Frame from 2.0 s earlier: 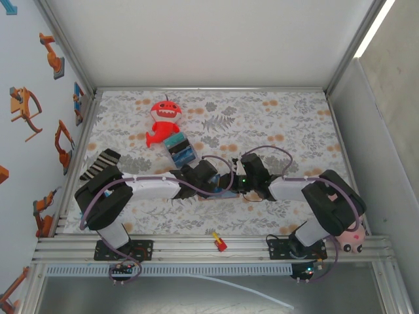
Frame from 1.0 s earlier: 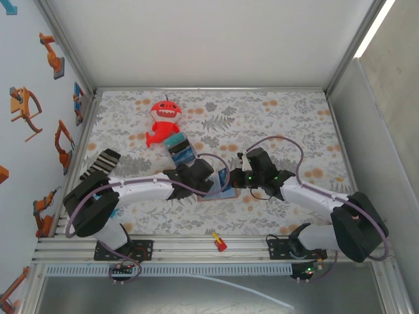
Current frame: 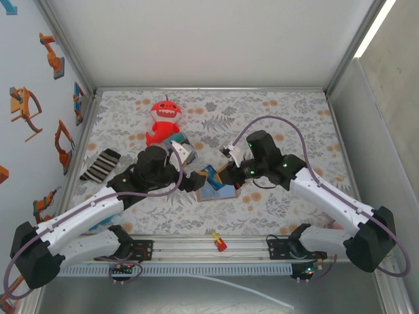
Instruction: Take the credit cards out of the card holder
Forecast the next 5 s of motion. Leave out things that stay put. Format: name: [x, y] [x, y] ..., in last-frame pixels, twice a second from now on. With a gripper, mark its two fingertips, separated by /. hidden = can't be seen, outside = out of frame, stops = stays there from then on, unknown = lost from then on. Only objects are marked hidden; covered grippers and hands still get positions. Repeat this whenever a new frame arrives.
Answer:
blue credit card: [213, 178] [213, 184] [209, 181] [199, 168] [194, 157] [197, 157] [199, 162] [201, 165] [203, 168] [196, 159] [184, 144]
robot's left gripper: [192, 160]/[206, 173] [207, 179]/[208, 182] [206, 181]/[206, 182] [191, 170]/[191, 170] [189, 160]/[189, 160] [190, 158]/[191, 159] [175, 148]/[186, 157] [194, 152]/[200, 161] [201, 160]/[203, 163] [199, 157]/[199, 157] [184, 137]/[184, 137]
robot's right gripper: [216, 176]/[216, 176] [216, 183]/[216, 183] [214, 183]/[217, 175] [213, 172]/[220, 163] [204, 158]/[209, 153] [205, 155]/[205, 155] [209, 162]/[209, 162] [209, 165]/[209, 165] [209, 166]/[209, 166] [210, 170]/[216, 163] [221, 167]/[231, 160]

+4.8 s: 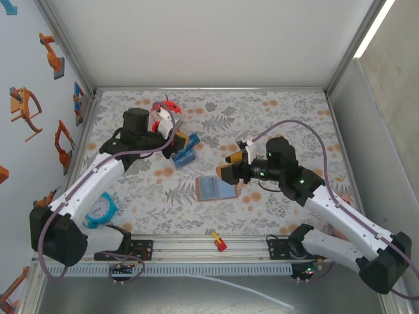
blue credit card: [187, 145] [179, 142] [180, 146] [182, 149] [183, 153] stops
robot's left gripper: [188, 140]/[188, 140] [182, 137]/[182, 137] [184, 141]/[184, 141] [185, 146]/[185, 146] [186, 150]/[186, 151] [184, 149]/[187, 153] [176, 139]/[184, 147] [142, 146]/[166, 152] [124, 158]/[149, 155] stops
robot's right gripper: [217, 169]/[226, 160] [226, 165]/[238, 159] [227, 162]/[240, 156] [226, 163]/[239, 157] [226, 163]/[239, 157] [226, 163]/[239, 157] [226, 171]/[239, 166] [211, 188]/[221, 183] [201, 194]/[212, 187] stops

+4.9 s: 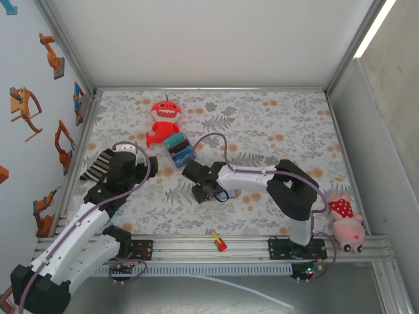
robot's left gripper: [125, 160]/[149, 157] [127, 160]/[151, 157] [132, 155]/[156, 154] [137, 153]/[161, 152] [144, 152]/[169, 155] [149, 154]/[174, 158] [157, 156]/[180, 162] [172, 173]/[193, 183] [181, 178]/[201, 189] stops
robot's right gripper: [201, 195]/[212, 190] [206, 192]/[210, 190] [208, 194]/[213, 192] [214, 191]/[221, 188] [226, 193]/[233, 191] [232, 194]/[238, 194] [237, 187]/[242, 187] [230, 184]/[234, 184] [217, 185]/[219, 185] [215, 189]/[217, 189] [215, 190]/[218, 190]

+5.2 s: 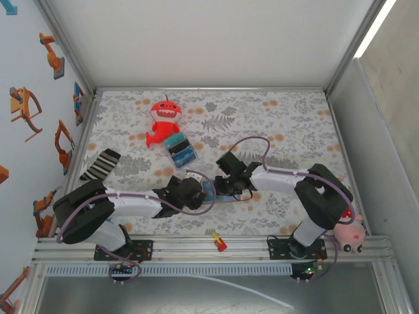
blue credit card: [209, 191] [209, 191] [209, 191] [210, 191] [210, 190] [213, 190] [215, 190] [217, 189] [219, 188] stops
robot's left gripper: [182, 180]/[201, 191] [182, 180]/[202, 191] [182, 180]/[202, 191] [182, 180]/[201, 190] [182, 180]/[201, 190] [182, 179]/[201, 190] [183, 177]/[203, 188] [193, 172]/[211, 184] stops
robot's right gripper: [216, 191]/[219, 191] [216, 192]/[218, 192] [215, 191]/[216, 191] [216, 191]/[216, 191] [217, 190]/[217, 190] [222, 190]/[222, 190] [223, 190]/[223, 190] [222, 189]/[222, 189] [225, 187]/[225, 187] [221, 185]/[223, 186] [221, 186]/[221, 186]

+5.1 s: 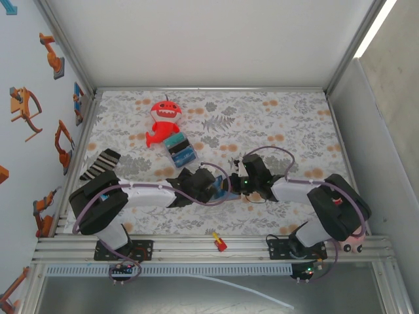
blue credit card: [220, 186] [224, 180] [220, 180] [215, 179] [212, 180] [212, 181] [211, 183] [210, 184] [204, 179] [195, 165] [193, 151]
robot's left gripper: [192, 174]/[210, 186] [187, 169]/[207, 181] [173, 155]/[197, 164] [177, 154]/[197, 166] [193, 161]/[203, 174] [201, 168]/[206, 179] [208, 182]/[208, 183] [208, 181]/[208, 182] [202, 179]/[202, 180] [190, 166]/[190, 166] [189, 153]/[189, 153]
robot's right gripper: [222, 186]/[222, 186] [228, 180]/[228, 180] [228, 174]/[228, 174] [218, 175]/[218, 175] [215, 178]/[215, 178] [215, 180]/[215, 180] [215, 183]/[215, 183] [215, 181]/[215, 180] [211, 177]/[217, 168] [214, 166]/[228, 154] [203, 156]/[211, 151]

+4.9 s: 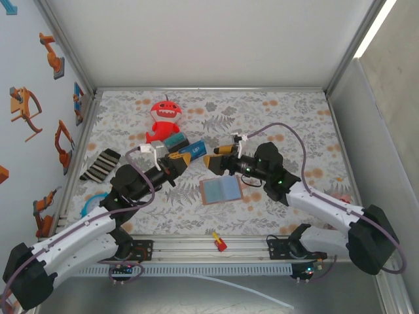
blue credit card: [192, 151] [193, 150] [192, 149] [191, 154] [194, 159] [194, 162] [194, 163] [190, 159] [184, 152] stops
robot's left gripper: [189, 154]/[189, 154] [189, 153]/[189, 153] [187, 152]/[192, 156] [168, 140]/[182, 148] [184, 145]/[193, 152] [192, 152]/[196, 157] [194, 157]/[194, 157] [188, 154]/[188, 154] [186, 147]/[186, 147] [184, 143]/[184, 144] [185, 147]/[185, 148]
robot's right gripper: [205, 157]/[214, 151] [202, 153]/[204, 150] [200, 151]/[200, 151] [199, 155]/[199, 155] [200, 160]/[200, 160] [201, 161]/[201, 161] [201, 163]/[201, 163] [207, 162]/[218, 154] [219, 159]/[235, 153] stops

